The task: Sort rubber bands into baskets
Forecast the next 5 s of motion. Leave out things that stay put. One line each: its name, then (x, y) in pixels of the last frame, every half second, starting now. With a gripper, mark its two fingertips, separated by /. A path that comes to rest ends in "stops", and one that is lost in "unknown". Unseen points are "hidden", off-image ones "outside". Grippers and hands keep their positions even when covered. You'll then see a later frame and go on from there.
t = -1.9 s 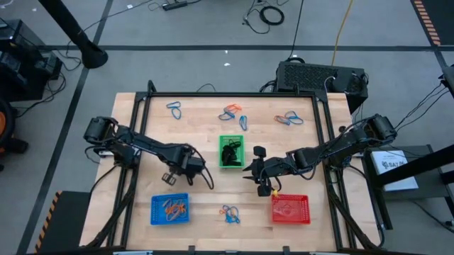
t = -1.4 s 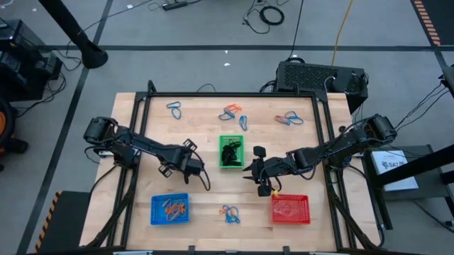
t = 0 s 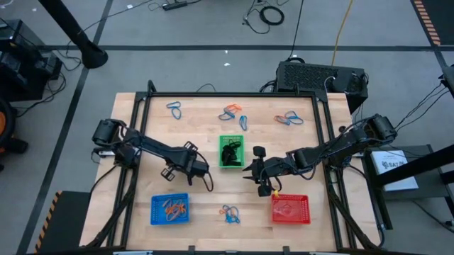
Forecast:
robot's left gripper: (180, 159)/(180, 159) (172, 176)/(172, 177) (162, 209)/(162, 209) (171, 208)/(171, 208) (174, 202)/(174, 208) (168, 202)/(168, 209) (187, 163)/(188, 170) (205, 144)/(206, 151) (206, 149)/(207, 156) stops
robot's right gripper: (243, 177)/(243, 171) (243, 177)/(243, 171) (243, 177)/(243, 171) (241, 177)/(241, 171) (241, 177)/(241, 171) (243, 168)/(244, 162) (264, 131)/(268, 127) (275, 115)/(279, 113) (270, 119)/(274, 118) (273, 117)/(273, 117) (276, 105)/(276, 105)

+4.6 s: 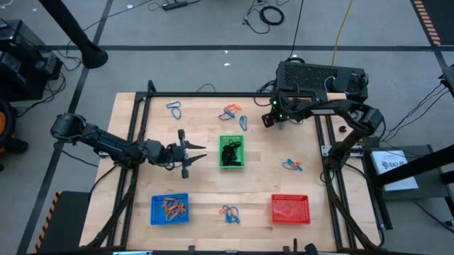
orange rubber band: hidden hidden hidden (233, 188) (232, 191) (231, 190) (231, 189) (226, 185) (177, 211) stops
robot's left gripper: (207, 148)/(207, 155) (207, 149)/(207, 155) (210, 158)/(209, 165) (224, 171)/(223, 178) (230, 189)/(226, 195) (234, 189)/(231, 195) (233, 191)/(233, 191) (225, 190)/(225, 190) (181, 202)/(181, 203) (170, 211)/(170, 211) (169, 206)/(170, 211)
robot's right gripper: (273, 115)/(273, 115) (276, 105)/(276, 105) (253, 132)/(253, 132) (233, 182)/(233, 182) (232, 194)/(232, 194) (231, 191)/(231, 191) (231, 191)/(231, 191) (232, 181)/(232, 176) (234, 190)/(233, 182) stops

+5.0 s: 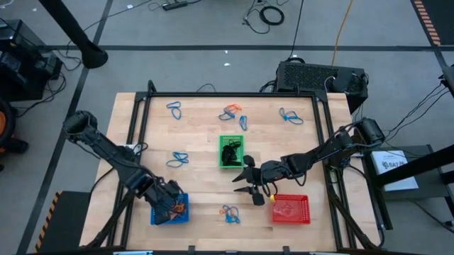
robot's left gripper: (169, 206)/(170, 211) (191, 178)/(192, 183) (219, 111)/(220, 115) (235, 94)/(236, 98) (234, 98)/(234, 101) (234, 100)/(234, 103) (237, 98)/(237, 102) (236, 104)/(236, 107) (237, 104)/(237, 104) (238, 98)/(238, 99) (237, 106)/(237, 106)
robot's right gripper: (234, 190)/(232, 182) (242, 181)/(241, 173) (251, 175)/(251, 168) (258, 170)/(258, 162) (256, 165)/(257, 157) (255, 163)/(256, 156) (255, 164)/(256, 156) (255, 164)/(256, 156) (255, 164)/(256, 156) (256, 168)/(256, 160) (256, 168)/(257, 161)

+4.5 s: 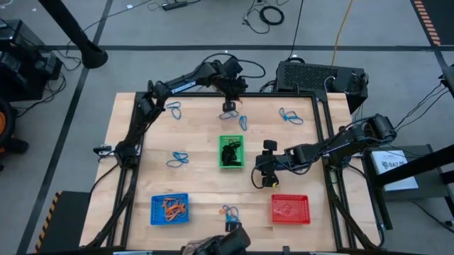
robot's left gripper: (238, 98)/(238, 99) (237, 106)/(237, 106) (239, 103)/(239, 105) (235, 100)/(235, 101) (233, 98)/(234, 102) (236, 103)/(237, 107) (236, 102)/(237, 104) (234, 105)/(235, 108) stops

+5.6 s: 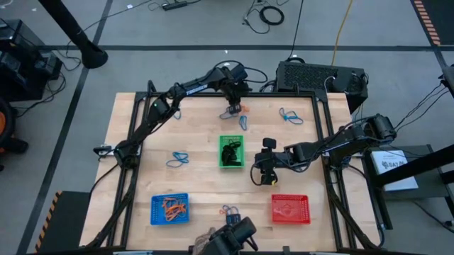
orange rubber band: (242, 109) (242, 109) (242, 109) (242, 109) (242, 109) (241, 110) (241, 112) (242, 117) (242, 121) stops
robot's left gripper: (239, 103)/(239, 103) (236, 99)/(237, 104) (236, 99)/(238, 104) (213, 105)/(215, 109) (212, 112)/(213, 116) (212, 124)/(212, 128) (217, 125)/(217, 129) (233, 123)/(231, 129) (243, 123)/(241, 130) stops
robot's right gripper: (255, 166)/(255, 158) (253, 165)/(254, 158) (252, 157)/(253, 150) (252, 118)/(255, 113) (247, 110)/(251, 106) (248, 110)/(251, 106) (248, 110)/(248, 110) (245, 117)/(245, 117) (245, 127)/(245, 127) stops

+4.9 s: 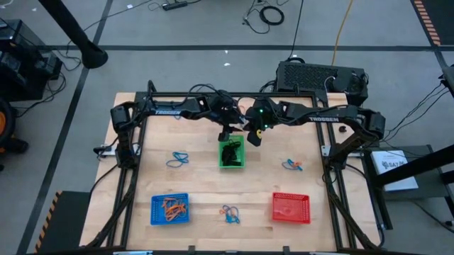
orange rubber band: (241, 124) (241, 124) (240, 124) hidden hidden hidden hidden hidden hidden (170, 209) (170, 208)
robot's left gripper: (243, 124)/(242, 131) (242, 129)/(242, 129) (240, 128)/(240, 128) (202, 160)/(202, 160) (182, 199)/(182, 199) (178, 201)/(178, 201) (174, 201)/(174, 202) (172, 200)/(172, 201) (173, 197)/(174, 202) (193, 202)/(194, 208) (221, 205)/(220, 212)
robot's right gripper: (243, 129)/(243, 129) (243, 129)/(243, 129) (243, 132)/(244, 127) (246, 140)/(248, 135) (242, 154)/(243, 148) (243, 157)/(243, 151) (245, 161)/(246, 155) stops

